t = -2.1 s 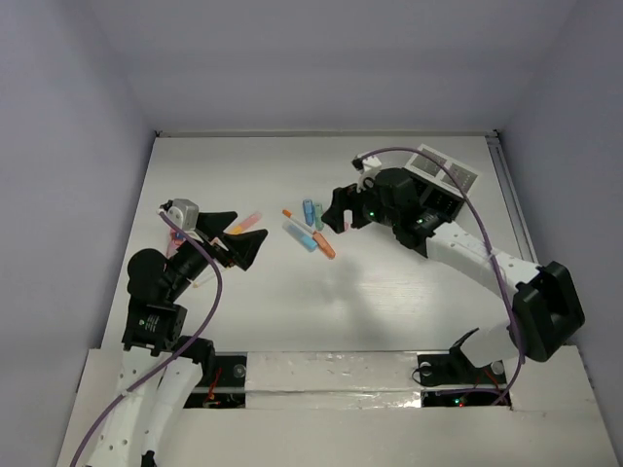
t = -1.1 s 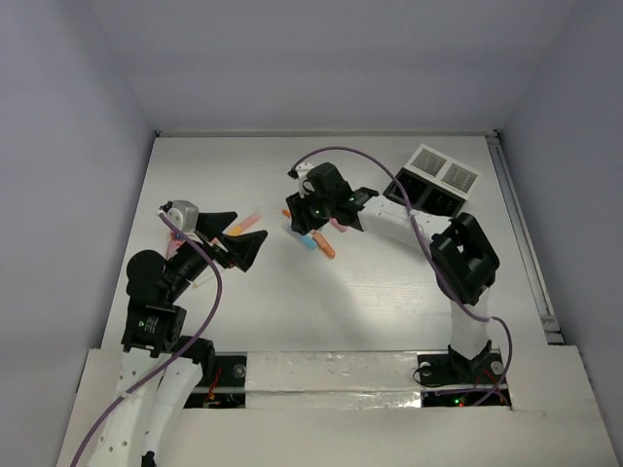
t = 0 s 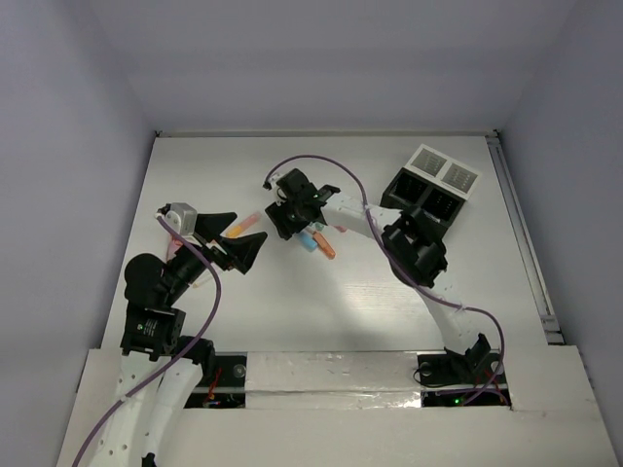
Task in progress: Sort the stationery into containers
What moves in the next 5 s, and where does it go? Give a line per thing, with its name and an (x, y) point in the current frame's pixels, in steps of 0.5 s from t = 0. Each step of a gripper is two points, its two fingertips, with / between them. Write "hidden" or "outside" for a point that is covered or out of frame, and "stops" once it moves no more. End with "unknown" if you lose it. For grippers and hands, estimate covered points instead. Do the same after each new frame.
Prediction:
blue highlighter: (300, 235) (294, 243) (333, 209) (410, 147) (428, 152) hidden hidden (424, 161) stops
right gripper: (270, 214)/(286, 239) (276, 234)/(285, 241) (320, 202)/(329, 208) (406, 142)/(416, 147) (423, 145)/(435, 149) (405, 145)/(423, 152) (345, 152)/(359, 157) (267, 208)/(282, 212) (242, 229)/(262, 229) (236, 221)/(252, 221) (237, 227)/(249, 230)

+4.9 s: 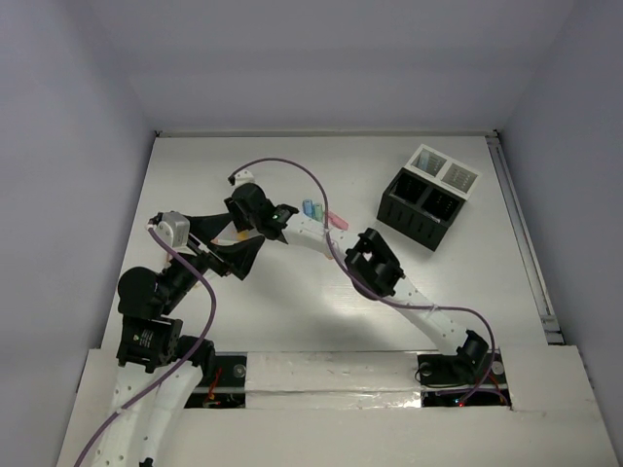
yellow-orange highlighter with pink cap: (241, 224) hidden (250, 219) (257, 220) (303, 186) (415, 148) (431, 155) hidden hidden hidden hidden
left gripper: (233, 214)/(264, 236) (233, 214)/(264, 236) (233, 214)/(264, 236) (233, 214)/(264, 236) (233, 214)/(264, 236) (233, 214)/(264, 236) (234, 214)/(265, 235) (235, 215)/(266, 236) (234, 215)/(266, 236) (196, 199)/(235, 218) (193, 205)/(231, 222)
right gripper: (235, 226)/(247, 229) (245, 230)/(257, 236) (249, 223)/(260, 233) (251, 225)/(261, 224) (297, 185)/(308, 189) (409, 148)/(420, 153) (424, 152)/(435, 157) (421, 158)/(437, 163) (408, 147)/(425, 154) (249, 197)/(273, 202) (205, 230)/(226, 243)

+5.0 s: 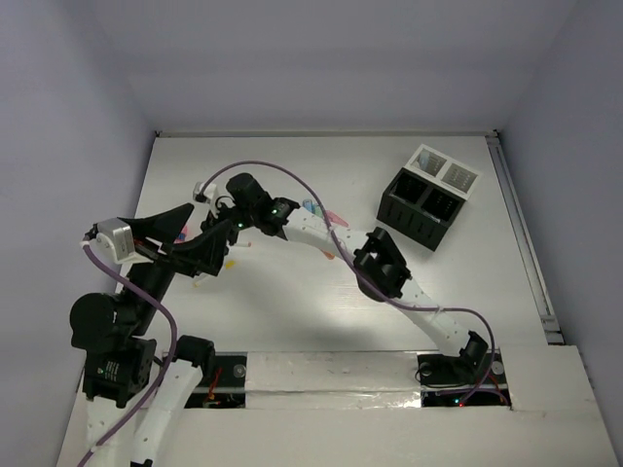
pale green highlighter: hidden hidden hidden hidden hidden hidden (385, 120) (435, 133) (428, 147) hidden hidden
left gripper: (193, 205)/(231, 222) (200, 207)/(237, 225) (199, 210)/(237, 229) (200, 211)/(237, 230) (203, 213)/(239, 230) (201, 214)/(240, 226) (206, 220)/(242, 231) (212, 224)/(248, 235) (213, 223)/(249, 235) (213, 223)/(248, 234) (206, 220)/(242, 220)
right gripper: (205, 230)/(226, 243) (206, 241)/(229, 253) (211, 249)/(231, 261) (221, 256)/(233, 265) (228, 260)/(240, 267) (265, 219)/(277, 229) (382, 137)/(390, 150) (428, 152)/(438, 158) (423, 163)/(432, 167) (418, 167)/(434, 173) (418, 152)/(434, 162)

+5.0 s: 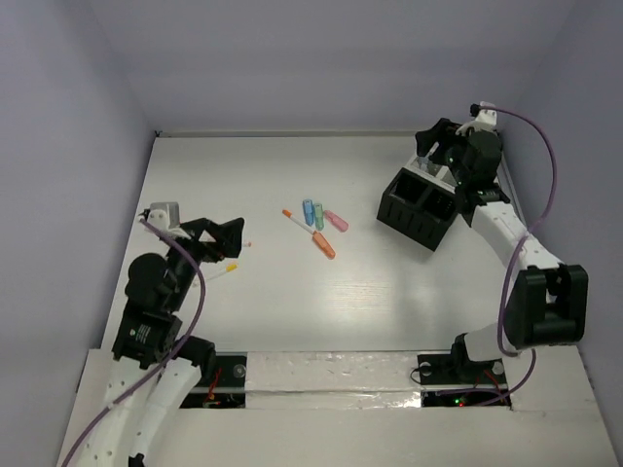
pink-capped tube: hidden hidden (179, 245) (179, 245) (179, 245) (178, 241) (186, 206) (253, 159) (392, 144) (410, 164) (409, 180)
left gripper: (206, 220)/(242, 220) (210, 195)/(229, 227) (185, 224)/(212, 225) (182, 228)/(204, 228) (179, 232)/(196, 230) (175, 231)/(189, 229) (181, 207)/(194, 206) (245, 156)/(262, 156) (384, 144)/(397, 140) (402, 164)/(417, 160) (402, 178)/(417, 174)
right gripper: (419, 152)/(434, 161) (387, 201)/(405, 223) (397, 239)/(417, 249) (396, 240)/(416, 250) (394, 241)/(415, 252) (394, 242)/(415, 253) (398, 242)/(417, 251) (416, 225)/(436, 241) (456, 171)/(476, 218) stops

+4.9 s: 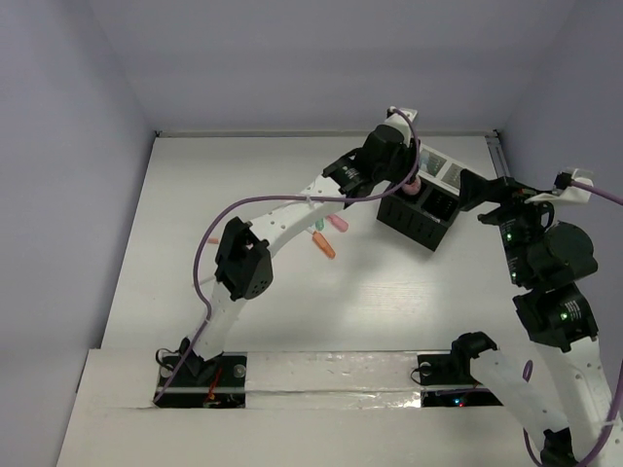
left gripper: (402, 178)/(418, 174) (400, 178)/(416, 175) (396, 183)/(415, 181) (394, 165)/(419, 168) (294, 171)/(329, 172) (211, 196)/(249, 194) (182, 225)/(217, 217) (162, 240)/(196, 227) stops
right gripper: (461, 171)/(478, 218) (456, 175)/(473, 220) (454, 175)/(472, 219) (452, 175)/(470, 220) (407, 183)/(427, 215) (341, 205)/(361, 223) (269, 227)/(287, 240) (223, 234)/(241, 248) (214, 232)/(235, 251) (218, 237)/(232, 250) (230, 233)/(241, 243)

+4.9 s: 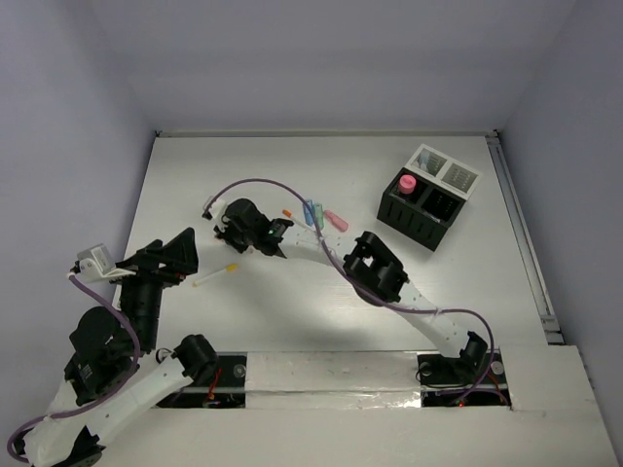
white marker with peach cap: (233, 243) (256, 214) (367, 159) hidden hidden hidden hidden (453, 177) stops
left gripper: (160, 241)/(193, 229) (161, 241)/(194, 229) (166, 239)/(199, 231) (172, 237)/(205, 232) (173, 237)/(206, 233) (173, 237)/(205, 233) (173, 237)/(205, 232) (173, 237)/(206, 230) stops
right gripper: (225, 239)/(236, 249) (250, 209)/(261, 220) (358, 169)/(367, 177) (440, 155)/(448, 160) (450, 164)/(458, 168) (445, 167)/(466, 176) (407, 155)/(428, 163) (326, 177)/(340, 184) (283, 199)/(298, 213) (280, 208)/(293, 223) (277, 214)/(286, 223)

